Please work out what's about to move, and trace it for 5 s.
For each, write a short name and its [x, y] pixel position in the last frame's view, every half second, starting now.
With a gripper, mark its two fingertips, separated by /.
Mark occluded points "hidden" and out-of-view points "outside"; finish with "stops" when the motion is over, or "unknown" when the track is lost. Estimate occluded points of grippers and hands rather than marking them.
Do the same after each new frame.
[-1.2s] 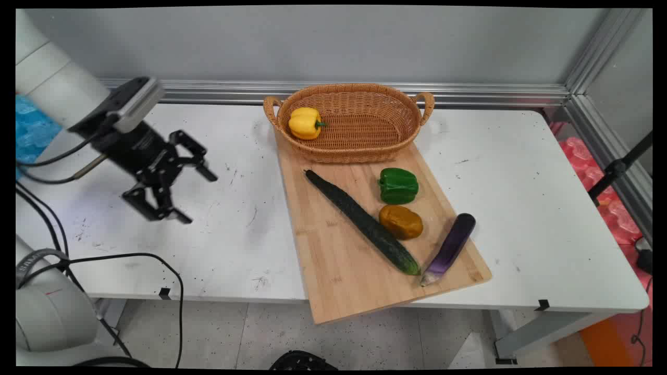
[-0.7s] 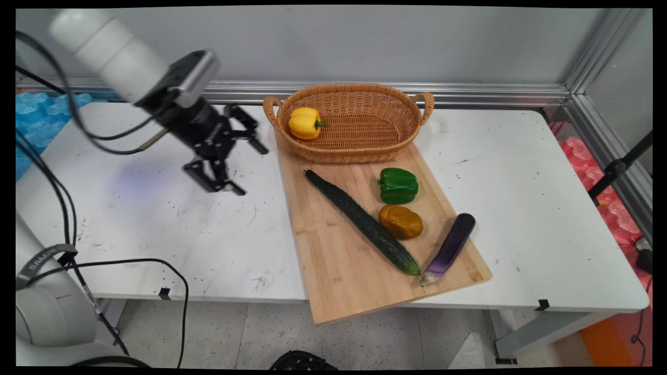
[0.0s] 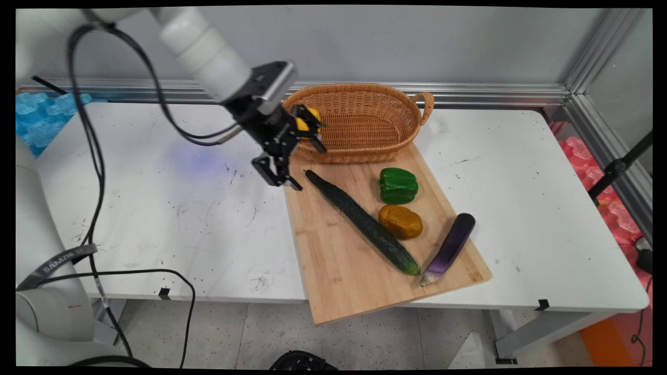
dark green cucumber: [365, 222] [365, 222] [365, 222] [365, 222] [356, 221] [344, 219] [335, 199] [334, 160] [331, 114] [326, 75] [326, 71]
black robot gripper: [300, 190]/[324, 151] [325, 203]/[352, 169] [340, 217]/[369, 187] [348, 221]/[367, 205] [340, 219]/[356, 207] [326, 215]/[341, 203] [318, 199]/[332, 186] [319, 166]/[329, 152] [321, 124]/[327, 110] [320, 86]/[324, 74] [322, 80]/[325, 69]

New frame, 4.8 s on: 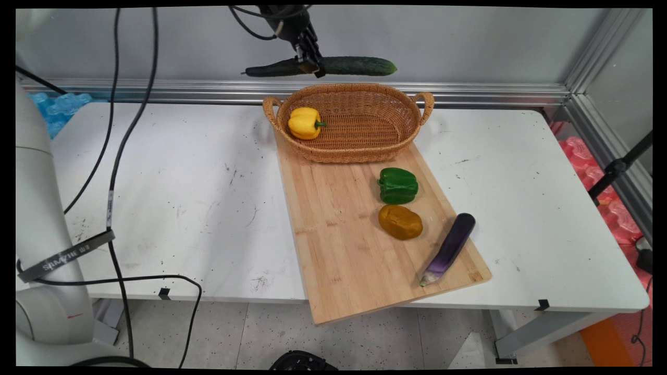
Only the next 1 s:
dark green cucumber: [323, 67] [330, 78] [339, 94]
black robot gripper: [319, 76]/[323, 65] [326, 87]/[329, 75] [334, 101]/[337, 89]

